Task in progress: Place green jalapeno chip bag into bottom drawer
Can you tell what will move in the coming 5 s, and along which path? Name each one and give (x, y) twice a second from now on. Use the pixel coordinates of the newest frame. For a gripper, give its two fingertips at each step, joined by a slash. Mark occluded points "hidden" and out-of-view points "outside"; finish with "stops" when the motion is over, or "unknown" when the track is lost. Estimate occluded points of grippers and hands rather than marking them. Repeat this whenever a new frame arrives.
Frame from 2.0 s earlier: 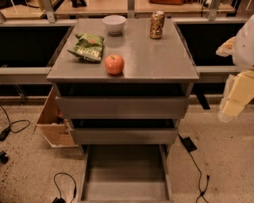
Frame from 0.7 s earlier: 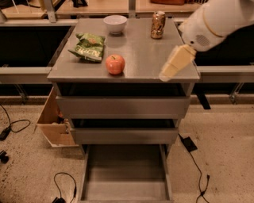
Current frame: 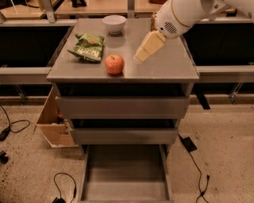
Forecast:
green jalapeno chip bag: (88, 48) (88, 48) (88, 48) (88, 48) (88, 48) (88, 48) (87, 48) (87, 45) (95, 31) (105, 16) (106, 8)
robot gripper: (136, 61)/(154, 19) (122, 52)/(140, 16) (106, 44)/(123, 17) (86, 45)/(103, 19) (71, 49)/(89, 26) (71, 52)/(87, 33) (73, 52)/(83, 38) (77, 46)/(82, 39) (87, 28)/(92, 21) (94, 15)/(100, 7) outside

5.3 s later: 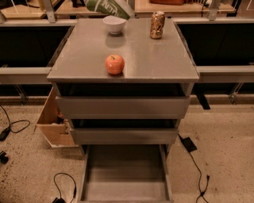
green jalapeno chip bag: (106, 3) (101, 39) (122, 94) (139, 116) (143, 124) (141, 131) (138, 146) (136, 159) (134, 163) (129, 163) (127, 164)
robot gripper: outside (88, 27)/(96, 20) (115, 86)/(125, 79) (134, 110)/(140, 105) (139, 119)/(145, 114) (137, 126)/(142, 122) (134, 141)/(139, 137) (132, 154)/(137, 150) (131, 159)/(135, 155) (126, 161)/(130, 156) (123, 162)/(128, 156)

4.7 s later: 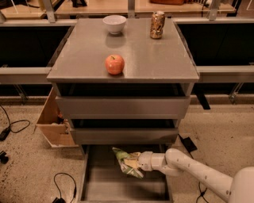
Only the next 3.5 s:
green jalapeno chip bag: (127, 163) (127, 164) (127, 163) (128, 169) (129, 174) stops
robot gripper: (124, 161)/(129, 156) (124, 162)/(128, 156) (124, 161)/(129, 156) (123, 167)/(131, 152) (121, 172)/(133, 148) (122, 176)/(134, 149) (122, 180)/(135, 149) (120, 194)/(132, 159)

